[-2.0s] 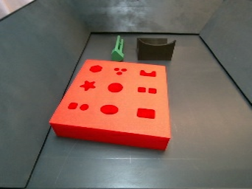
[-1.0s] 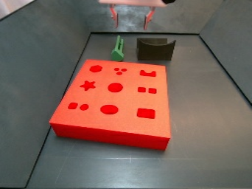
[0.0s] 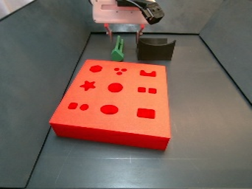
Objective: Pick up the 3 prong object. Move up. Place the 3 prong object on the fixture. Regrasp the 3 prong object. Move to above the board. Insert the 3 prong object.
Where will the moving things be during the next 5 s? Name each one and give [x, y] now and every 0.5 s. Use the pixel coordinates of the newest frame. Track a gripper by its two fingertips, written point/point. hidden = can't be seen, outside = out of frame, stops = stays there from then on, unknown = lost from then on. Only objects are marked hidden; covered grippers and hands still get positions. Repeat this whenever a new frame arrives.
green three-prong peg: [118, 50] [118, 50] [118, 50] [117, 50] [117, 50] [117, 50] [117, 41] [117, 32] [117, 19] [117, 5] [125, 13]
gripper: [136, 43]/[114, 43] [132, 51]/[110, 51] [128, 55]/[107, 55] [123, 55]/[113, 55] [123, 55]/[114, 55] [123, 55]/[113, 55] [124, 46]/[114, 46] [125, 37]/[114, 37] [125, 23]/[114, 23] [125, 7]/[113, 8] [132, 17]/[119, 18]

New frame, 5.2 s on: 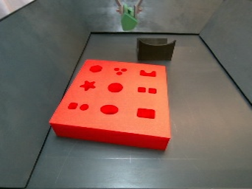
green three-prong peg: [129, 19] [139, 25] [152, 19] [157, 13] [160, 7] [160, 9] [159, 17] [158, 34] [156, 38] stops
gripper: [137, 22]/[124, 23] [146, 29]/[133, 29] [157, 27]/[144, 28] [169, 10]/[156, 10] [169, 9]/[156, 9] [169, 8]/[156, 8] [166, 23]/[154, 23] [164, 39]/[153, 39] [174, 29]/[148, 29] [180, 6]/[150, 6] outside

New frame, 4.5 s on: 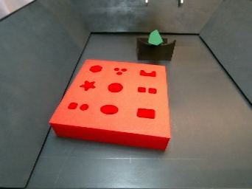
gripper: [180, 6]/[150, 6] outside outside outside outside outside outside outside stops

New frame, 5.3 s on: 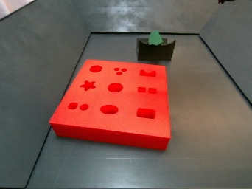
green three-prong peg: [156, 38] [156, 38] [156, 38] [156, 38] [156, 38] [157, 38] [164, 26] hidden hidden hidden [141, 0]
gripper: outside outside outside [174, 13]/[147, 13] [172, 32]/[146, 32] [165, 44]/[151, 44] [170, 30]/[158, 30] [178, 8]/[166, 9] outside outside outside

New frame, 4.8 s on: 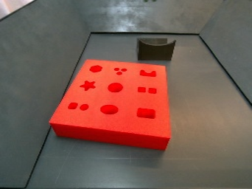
green three-prong peg: [152, 0] [130, 0] [129, 0] [121, 6] [117, 16] [120, 23] [117, 28] [113, 28] [116, 30] [120, 35] [120, 36]
gripper: outside outside outside outside [127, 4]/[105, 2] [132, 9]/[112, 6] [129, 26]/[111, 21] [119, 28]/[104, 23] [127, 30]/[113, 26] [128, 34]/[115, 29] [126, 36]/[116, 31]

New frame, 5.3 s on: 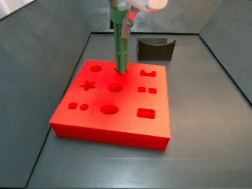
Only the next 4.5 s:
gripper: [125, 37]/[117, 31] [123, 38]/[116, 31] [123, 39]/[117, 32] [121, 41]/[117, 33] [124, 41]/[120, 33] [124, 42]/[119, 34] [119, 43]/[114, 35] [118, 43]/[112, 35] [120, 43]/[116, 34] [117, 42]/[114, 33]

